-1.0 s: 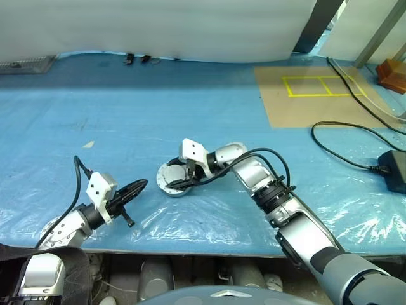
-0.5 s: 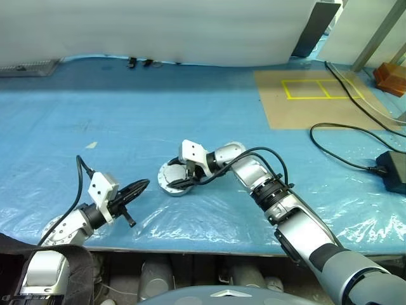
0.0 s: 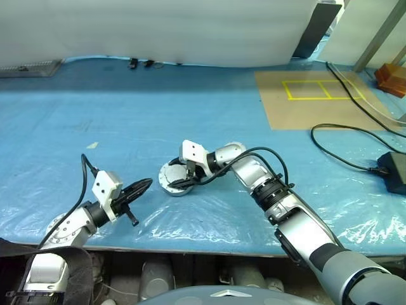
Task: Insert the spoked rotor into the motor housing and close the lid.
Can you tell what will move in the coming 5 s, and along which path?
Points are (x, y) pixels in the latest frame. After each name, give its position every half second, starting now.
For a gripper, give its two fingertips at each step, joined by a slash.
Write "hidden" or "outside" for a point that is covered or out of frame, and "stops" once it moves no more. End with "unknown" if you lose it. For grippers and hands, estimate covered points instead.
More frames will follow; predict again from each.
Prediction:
round silver motor housing: (175, 180) (175, 180) (177, 181) (177, 181) (177, 181) (176, 181) (175, 181) (171, 182) (169, 178) (165, 158) (169, 144)
round silver lid: (174, 177) (174, 177) (177, 178) (177, 178) (177, 178) (176, 178) (174, 178) (171, 179) (169, 174) (165, 155) (168, 141)
left gripper: (151, 179)/(152, 180) (166, 166)/(167, 168) (174, 171)/(176, 173) (177, 170)/(178, 172) (176, 170)/(178, 172) (173, 173)/(174, 175) (173, 173)/(173, 175) (170, 169)/(171, 171) (164, 164)/(165, 166) (141, 151)/(142, 154) (142, 142)/(143, 147)
right gripper: (167, 186)/(168, 164) (166, 187)/(167, 165) (167, 187)/(169, 165) (167, 186)/(171, 160) (180, 178)/(187, 157) (187, 188)/(194, 176) (177, 182)/(176, 181) (181, 180)/(181, 178) (181, 175)/(180, 173) (179, 156)/(179, 151) (182, 144)/(182, 139)

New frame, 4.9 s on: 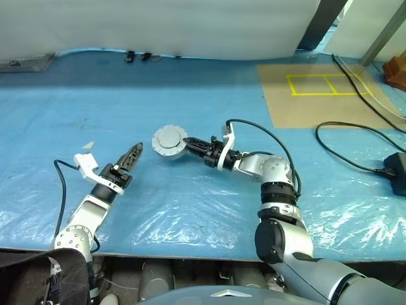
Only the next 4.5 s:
round silver motor housing: (170, 144) (164, 144) (158, 144) (152, 144) (137, 137) (102, 136) (90, 138) (86, 140) (83, 142) (81, 144)
round silver lid: (169, 140) (164, 141) (158, 142) (152, 142) (137, 135) (102, 134) (90, 136) (85, 138) (82, 141) (79, 142)
left gripper: (141, 142)/(142, 147) (146, 139)/(146, 146) (151, 136)/(150, 144) (151, 134)/(150, 143) (135, 129)/(135, 138) (99, 129)/(101, 137) (88, 130)/(90, 139) (77, 129)/(83, 141) (76, 129)/(82, 147) (120, 131)/(142, 141)
right gripper: (183, 144)/(183, 139) (179, 145)/(178, 140) (174, 146)/(173, 140) (172, 146)/(171, 139) (178, 141)/(174, 130) (177, 137)/(171, 127) (173, 134)/(167, 126) (174, 133)/(169, 125) (179, 137)/(175, 131) (195, 160)/(204, 146)

